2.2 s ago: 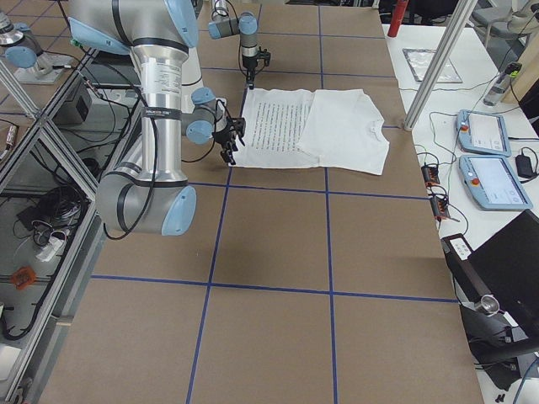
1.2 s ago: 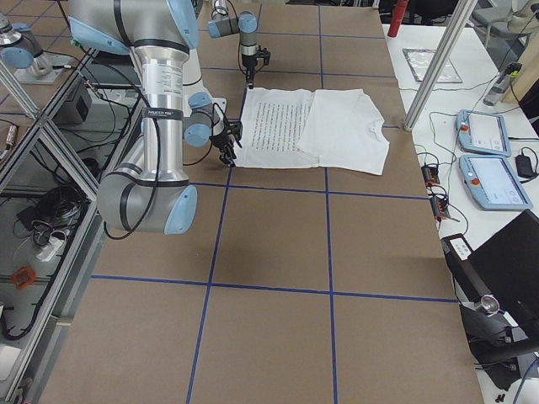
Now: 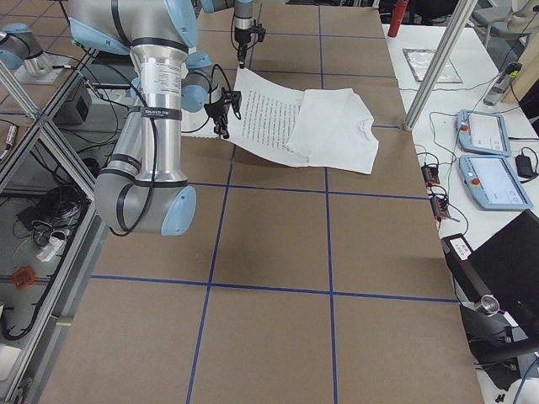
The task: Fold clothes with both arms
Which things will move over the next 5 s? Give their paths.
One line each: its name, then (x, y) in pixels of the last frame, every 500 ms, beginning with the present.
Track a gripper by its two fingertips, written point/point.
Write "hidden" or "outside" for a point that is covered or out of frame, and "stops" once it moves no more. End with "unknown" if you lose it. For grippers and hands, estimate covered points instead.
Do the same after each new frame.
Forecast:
white printed T-shirt: (302, 125) (305, 125) (310, 126) (316, 128) (322, 129) stops
robot's left gripper: (243, 72)/(243, 72) (249, 49)/(249, 50) (282, 43)/(282, 43) (302, 46)/(302, 46) (322, 61)/(322, 61) (341, 71)/(341, 71) (342, 79)/(342, 79) (337, 80)/(337, 82) (318, 71)/(316, 79) (298, 81)/(296, 90) (296, 88)/(295, 91)
robot's right gripper: (229, 140)/(228, 140) (232, 120)/(231, 120) (270, 111)/(270, 112) (304, 107)/(304, 108) (327, 118)/(327, 118) (340, 135)/(340, 135) (342, 143)/(342, 143) (344, 145)/(344, 149) (341, 144)/(345, 157) stops

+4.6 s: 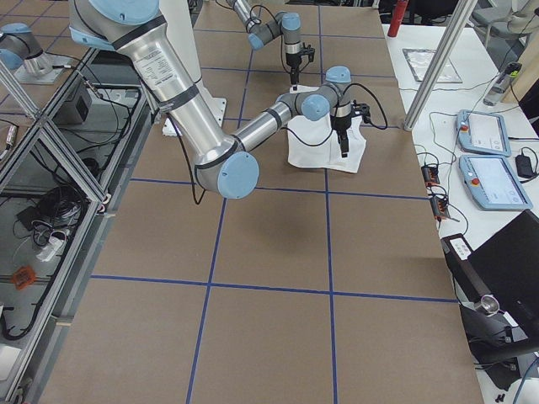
white printed T-shirt: (326, 130) (325, 128) (325, 125) (328, 108) (332, 91) (332, 90) (333, 91) (333, 91) (333, 91) (331, 96) (328, 102)
robot's left gripper: (297, 83)/(295, 91) (295, 89)/(295, 91) (298, 82)/(298, 82) (323, 63)/(323, 63) (349, 55)/(349, 55) (352, 48)/(350, 53) (348, 43)/(344, 53) (345, 45)/(342, 55) stops
robot's right gripper: (340, 143)/(344, 157) (340, 143)/(343, 157) (340, 142)/(343, 156) (339, 139)/(342, 153) (334, 132)/(336, 147) (325, 120)/(324, 134) (311, 109)/(304, 122) (310, 111)/(302, 121) (307, 114)/(300, 123) (306, 117)/(303, 121) (312, 121)/(311, 121)

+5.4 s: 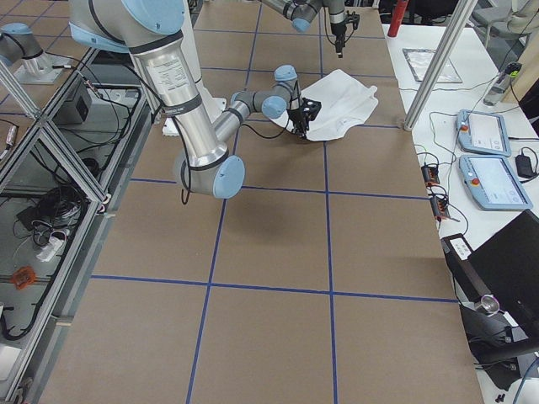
white printed T-shirt: (326, 107) (316, 112) (307, 118) (300, 121) (295, 122) stops
robot's right gripper: (305, 137)/(305, 138) (272, 136)/(272, 136) (250, 131)/(250, 132) (239, 127)/(239, 127) (249, 122)/(245, 131) (280, 115)/(276, 126) (299, 112)/(297, 120) (301, 118)/(300, 125) (299, 123)/(300, 129) (298, 129)/(300, 133) (300, 146)/(305, 149)

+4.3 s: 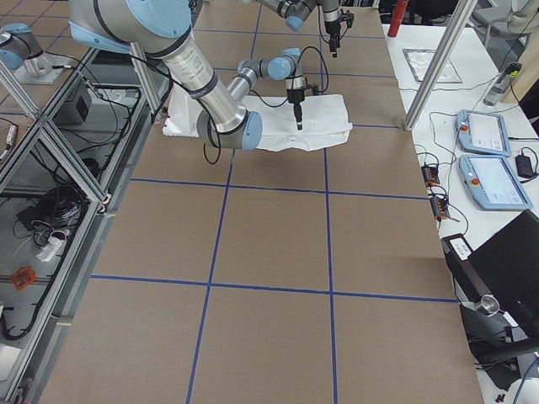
robot's left gripper: (337, 49)/(334, 58) (337, 49)/(334, 58) (337, 49)/(334, 59) (337, 50)/(334, 59) (337, 50)/(334, 59) (337, 49)/(333, 59) (336, 49)/(333, 58) (336, 50)/(333, 59) (335, 51)/(332, 60) (335, 51)/(332, 60) (325, 55)/(322, 63)
robot's right gripper: (298, 127)/(300, 131) (300, 138)/(304, 141) (298, 156)/(305, 159) (291, 136)/(295, 143) (274, 127)/(271, 135) (269, 129)/(263, 136) (274, 132)/(267, 138) (270, 138)/(263, 143) (258, 145)/(255, 149) (254, 150)/(253, 153) (264, 133)/(264, 141)

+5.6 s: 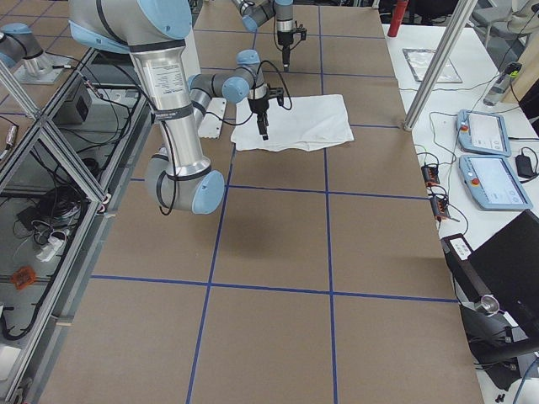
robot's left gripper: (288, 66)/(287, 72) (260, 84)/(261, 90) (246, 92)/(247, 98) (243, 95)/(243, 101) (243, 100)/(243, 105) stops
robot's right gripper: (266, 127)/(266, 140) (268, 126)/(267, 139) (268, 127)/(267, 140) (268, 127)/(267, 140) (268, 127)/(267, 140) (268, 128)/(267, 141) (262, 127)/(255, 140) (252, 131)/(241, 141) (243, 135)/(231, 143) (243, 137)/(231, 144) (241, 140)/(238, 142)

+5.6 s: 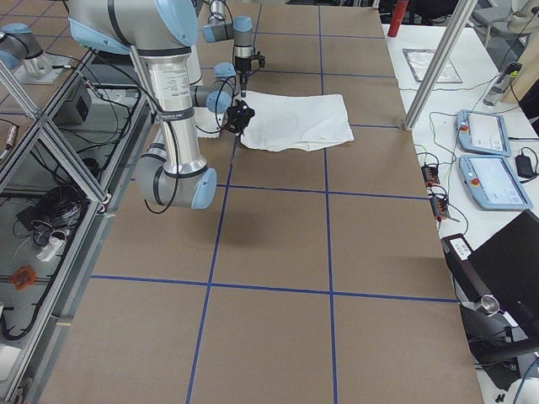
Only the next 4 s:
white printed T-shirt: (293, 122) (278, 115) (282, 114) (288, 114) (294, 114) (297, 113) stops
robot's left gripper: (243, 98)/(243, 99) (236, 79)/(236, 79) (241, 68)/(241, 68) (275, 68)/(275, 68) (296, 77)/(296, 77) (309, 80)/(309, 80) (313, 83)/(313, 84) (315, 80)/(315, 85) (317, 69)/(315, 78)
robot's right gripper: (242, 137)/(241, 138) (232, 120)/(231, 121) (235, 107)/(234, 107) (268, 105)/(267, 105) (296, 111)/(295, 111) (312, 109)/(311, 110) (317, 115)/(317, 115) (321, 113)/(317, 120) (313, 105)/(306, 117)

